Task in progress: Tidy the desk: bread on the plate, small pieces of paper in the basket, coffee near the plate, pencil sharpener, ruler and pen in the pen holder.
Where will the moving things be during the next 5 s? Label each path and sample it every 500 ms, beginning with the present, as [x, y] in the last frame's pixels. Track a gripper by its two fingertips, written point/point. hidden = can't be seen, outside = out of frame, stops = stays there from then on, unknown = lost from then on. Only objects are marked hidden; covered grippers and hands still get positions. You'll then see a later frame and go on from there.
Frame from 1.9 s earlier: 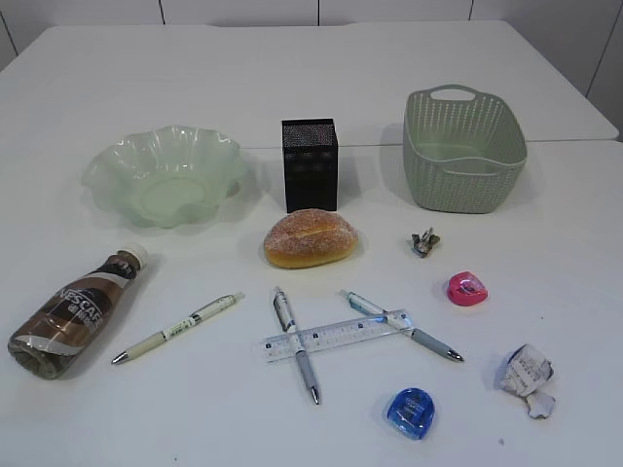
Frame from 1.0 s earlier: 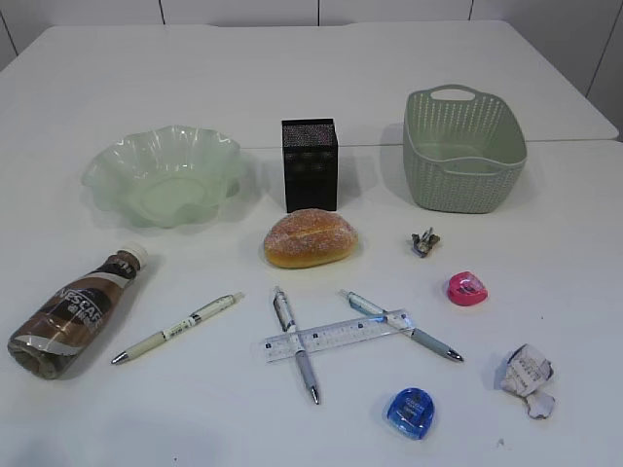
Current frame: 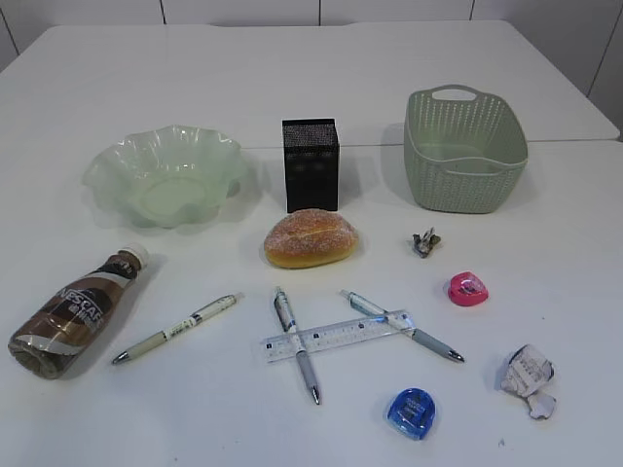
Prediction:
robot's left gripper: outside outside outside outside/[26, 114] [101, 118]/[148, 145] [189, 138]/[228, 176] [264, 170]/[296, 208] [273, 156]/[304, 194] [290, 160]/[322, 200] [300, 194]/[329, 233] [309, 182]/[338, 221]
robot's right gripper: outside outside outside outside outside [619, 274]/outside [603, 288]/outside stops

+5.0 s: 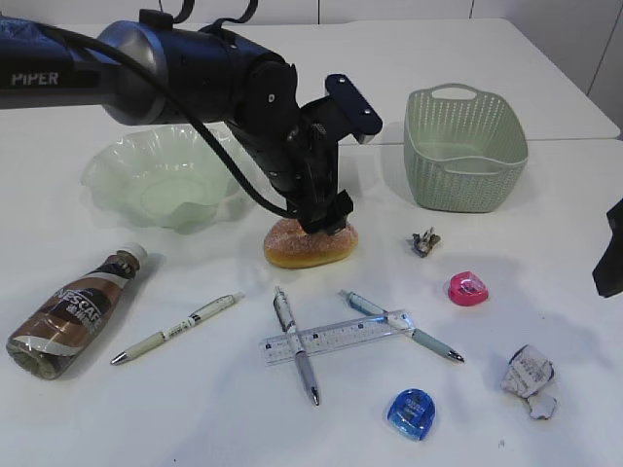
sugared bread roll: [311, 238] [311, 238] [310, 239] [309, 239] [307, 240] [300, 247] [278, 250] [268, 238] [231, 183] [196, 136] [176, 124]
robot's left gripper: [308, 183]/[337, 222] [312, 196]/[340, 234] [309, 201]/[335, 241] [310, 210]/[335, 249] [313, 218]/[328, 243] [303, 230]/[314, 248] [283, 232]/[296, 249] [270, 214]/[288, 228] [250, 150]/[272, 162] [182, 110]/[206, 123] [104, 98]/[131, 106]
robot's right gripper: [602, 286]/outside [601, 285]/outside [600, 281]/outside [600, 281]/outside [600, 281]/outside [599, 281]/outside [600, 281]/outside [601, 284]/outside [604, 296]/outside [608, 304]/outside [612, 311]/outside

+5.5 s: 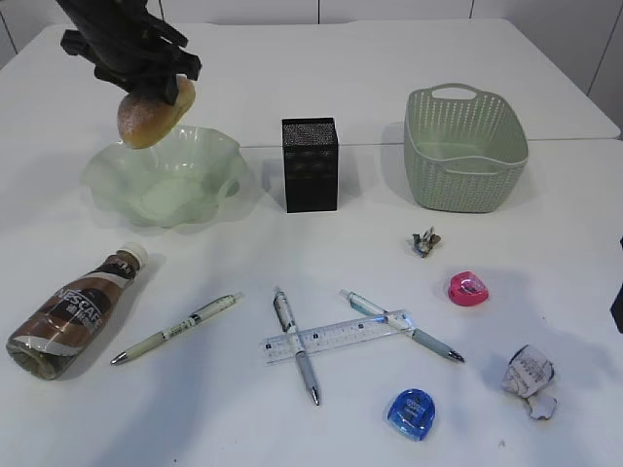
sugared bread roll: [156, 112] [169, 148] [172, 173] [175, 179] [172, 187] [170, 189] [171, 186] [173, 186] [181, 188] stops
robot's left gripper: [143, 89]/[168, 93] [147, 136]/[170, 137] [158, 159]/[180, 160] [160, 157]/[197, 158] [151, 175]/[193, 177] [148, 174]/[191, 177] [151, 166]/[192, 169] [149, 168]/[195, 170] [149, 147]/[197, 145] [106, 132]/[158, 130] [52, 66]/[106, 66]
robot's right gripper: [618, 319]/outside outside outside outside outside outside outside outside outside outside outside

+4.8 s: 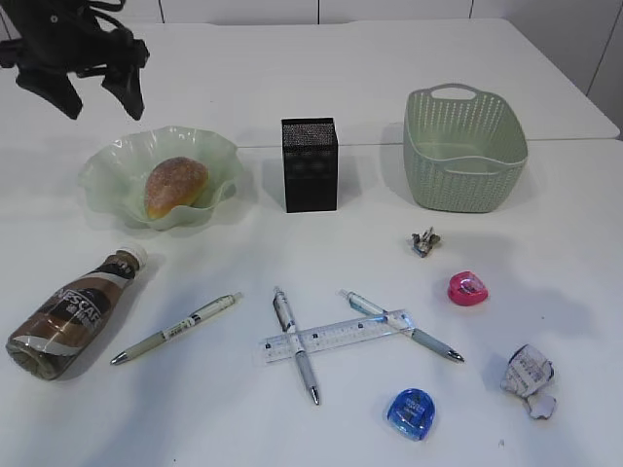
larger crumpled white paper: [529, 379] [529, 379] [529, 379] [529, 379] [529, 379] [529, 379] [529, 379] [529, 379] [530, 378] [528, 375] [525, 367]
robot's left gripper: [82, 112]/[135, 111] outside outside outside stops
robot's right gripper: outside outside [577, 278]/outside [551, 317]/[612, 303] [506, 325]/[563, 315] [506, 361]/[562, 351] [501, 367]/[556, 357] [500, 372]/[554, 361] [501, 386]/[554, 375] [503, 386]/[549, 377] [518, 390]/[543, 385]

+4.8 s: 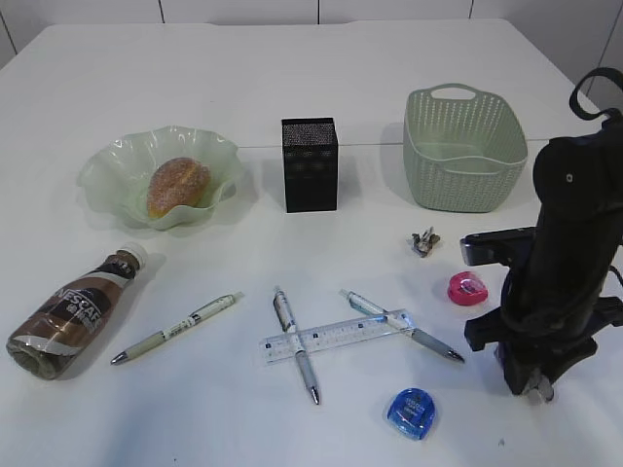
larger crumpled white paper: [525, 369] [526, 360] [507, 272] [488, 184] [480, 115] [477, 81] [478, 106] [475, 117] hidden hidden hidden
robot's right gripper: [513, 386]/[541, 380] [521, 387]/[546, 382] [509, 343]/[534, 340] [468, 217]/[492, 215] [477, 117]/[500, 113] [471, 88]/[493, 85] [476, 109]/[497, 106] [466, 127]/[489, 124] [472, 123]/[511, 121] [478, 117]/[520, 117] [475, 89]/[518, 91]

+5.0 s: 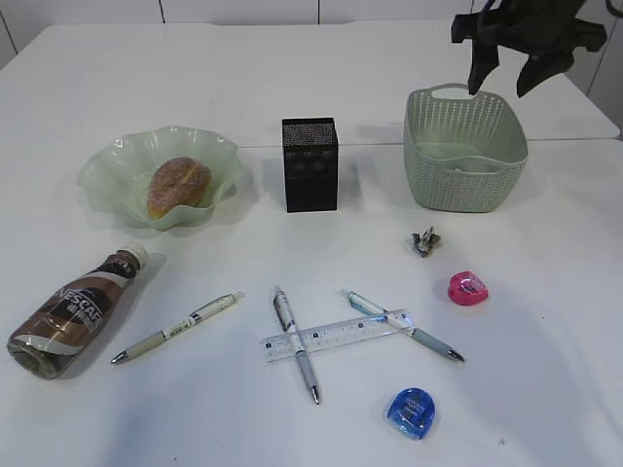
robot's right gripper: [474, 90]/[518, 91] [459, 138]/[503, 140] [417, 189]/[458, 183] [429, 218]/[468, 207] [420, 225]/[457, 215] [414, 224]/[450, 213] [412, 222]/[448, 212] [411, 231]/[448, 222] [412, 245]/[448, 235] [412, 251]/[448, 241] [420, 247]/[438, 242]

